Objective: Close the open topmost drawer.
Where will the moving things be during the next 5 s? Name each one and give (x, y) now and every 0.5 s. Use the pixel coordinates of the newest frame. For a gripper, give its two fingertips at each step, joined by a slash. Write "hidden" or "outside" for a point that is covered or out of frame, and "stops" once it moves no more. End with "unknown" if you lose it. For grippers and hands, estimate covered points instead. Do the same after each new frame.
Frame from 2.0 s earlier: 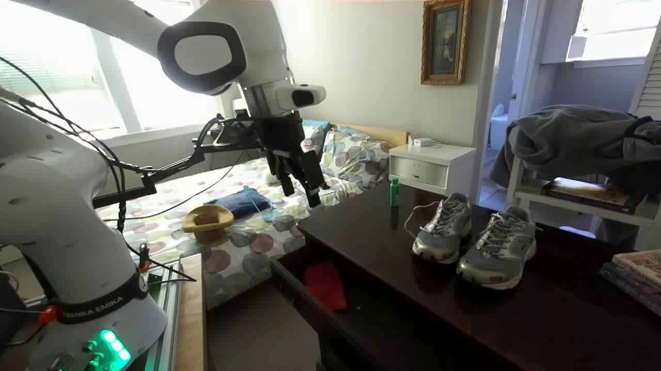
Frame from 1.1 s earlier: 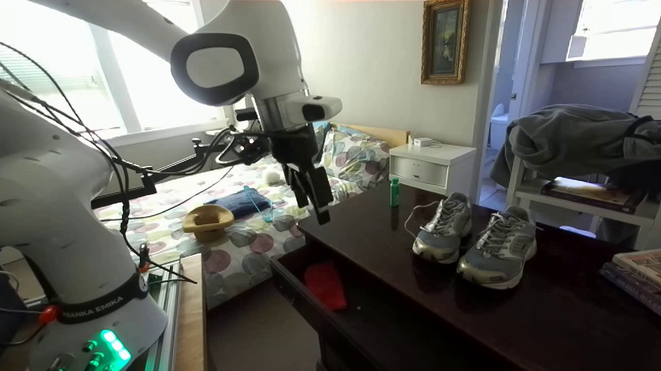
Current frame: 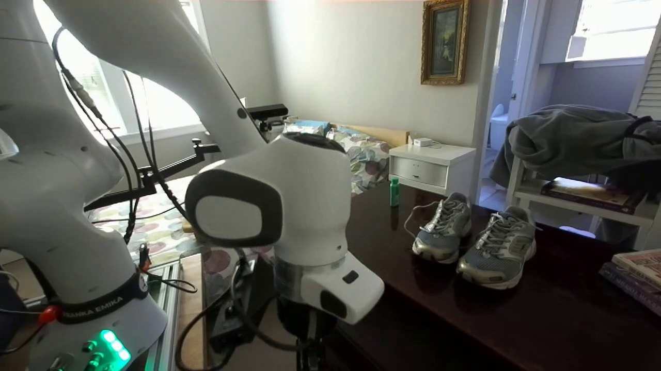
gripper: outside/(306, 357) outside outside outside/(335, 357) outside outside/(346, 358) outside/(350, 354) outside/(350, 354) outside/(354, 349) (425, 340)/(388, 311) (453, 326)/(414, 297)

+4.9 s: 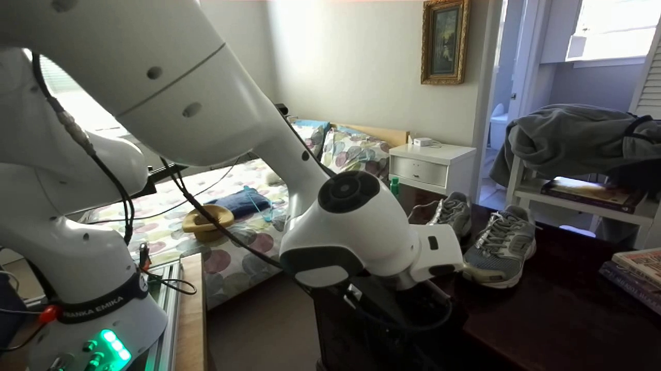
dark wooden drawer: (374, 323) (374, 323) (374, 323) (374, 323) (374, 323) (374, 323) (374, 323) (375, 323) (376, 323) (383, 321) (393, 318)
gripper: (453, 321)/(413, 294) (408, 366)/(369, 327) outside/(336, 350) outside/(330, 370) outside outside/(346, 362) outside/(360, 354) outside/(372, 348) outside/(372, 348) (413, 370)/(379, 340) (430, 353)/(395, 326)

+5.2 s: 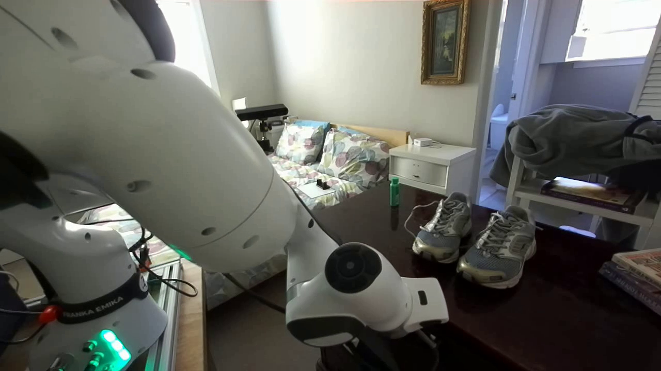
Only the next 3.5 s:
gripper: (434, 350)/(398, 323) (437, 346)/(402, 320) (445, 354)/(407, 328) (414, 346)/(377, 320) (369, 329)/(336, 302) (372, 328)/(336, 297) (378, 325)/(341, 294) (378, 325)/(341, 294)

